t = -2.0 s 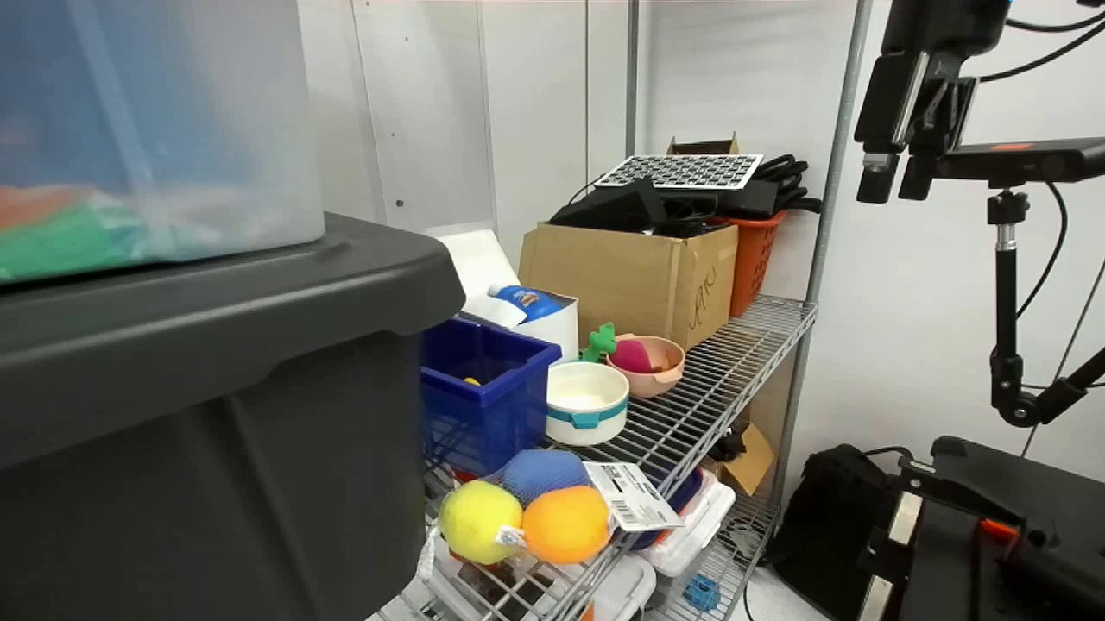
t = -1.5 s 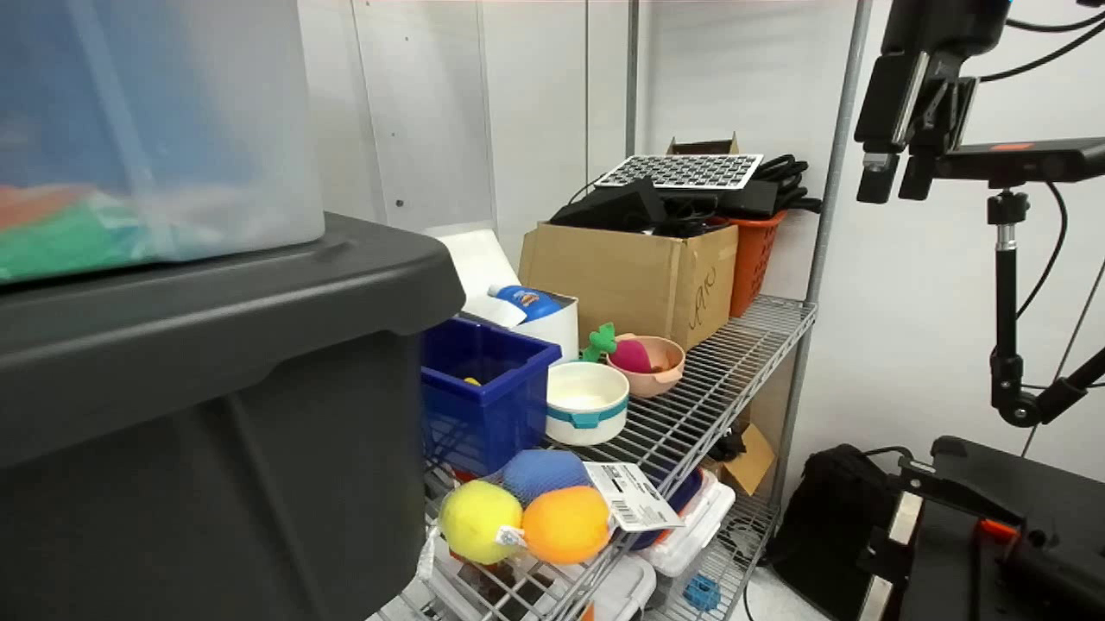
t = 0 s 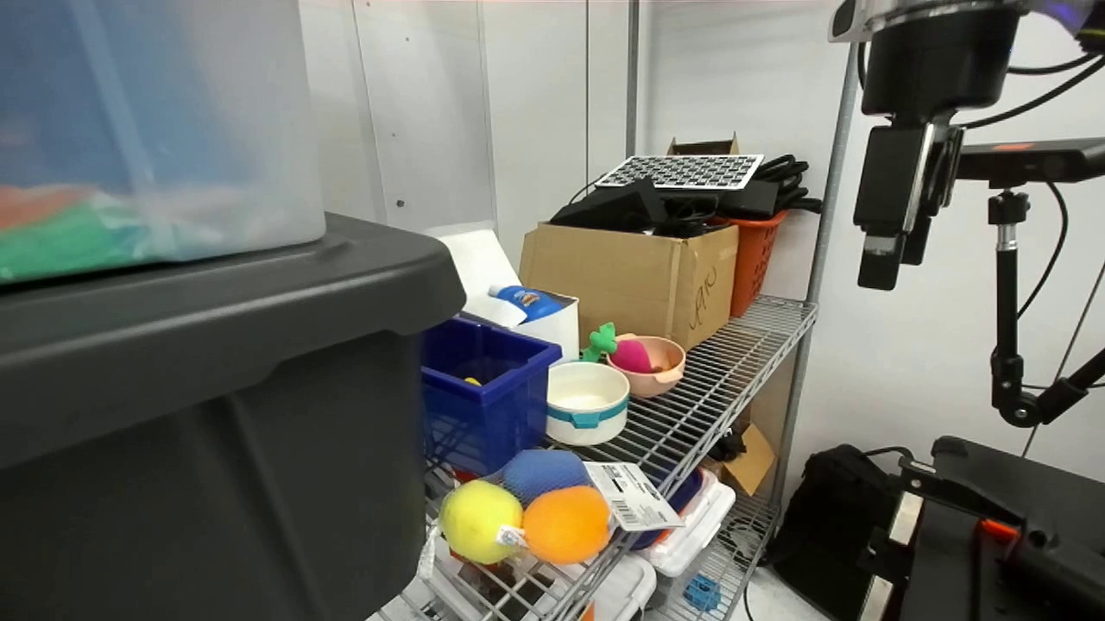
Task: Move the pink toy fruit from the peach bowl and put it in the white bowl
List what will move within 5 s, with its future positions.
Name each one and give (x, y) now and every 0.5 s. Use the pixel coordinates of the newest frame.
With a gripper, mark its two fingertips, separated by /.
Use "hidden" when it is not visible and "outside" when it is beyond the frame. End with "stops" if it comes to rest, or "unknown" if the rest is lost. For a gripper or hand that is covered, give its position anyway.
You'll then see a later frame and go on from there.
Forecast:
gripper: (904, 264)/(876, 288) (857, 311)/(825, 344) (794, 329)/(752, 364) (746, 323)/(701, 354) (714, 315)/(668, 342) (687, 305)/(641, 329) (670, 309)/(625, 333) (667, 322)/(622, 347) (665, 338)/(627, 361) (655, 368)/(641, 377) (645, 367)/(645, 367)

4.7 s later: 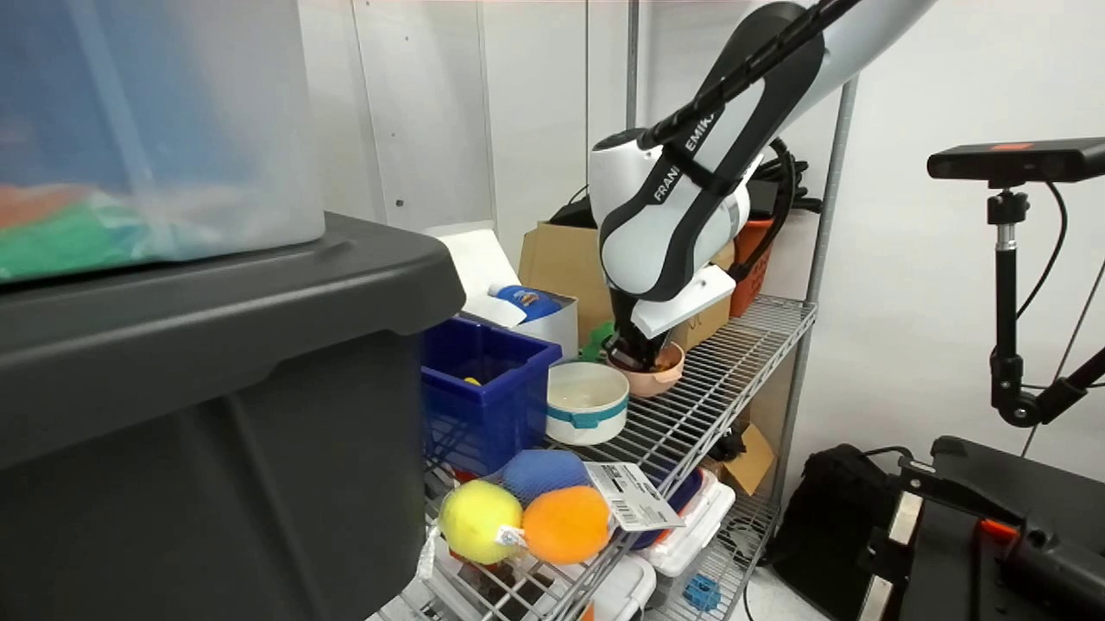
pink plush fruit with green leaves: (620, 354) (613, 344) (615, 322) (617, 298) (608, 283) (573, 311) (568, 357) (573, 390) (577, 398) stops
brown and orange plush toy: (654, 364) (651, 361) (654, 347) (657, 332) (649, 325) (614, 350) (597, 382) (589, 393) stops
gripper: (650, 371)/(644, 374) (644, 359)/(643, 359) (649, 317)/(649, 318) (662, 296)/(661, 297) (643, 302)/(643, 303) (607, 324)/(607, 324) (596, 347)/(595, 348) (600, 339)/(577, 352) (633, 316)/(585, 341) (702, 327)/(655, 357) (774, 334)/(732, 371)

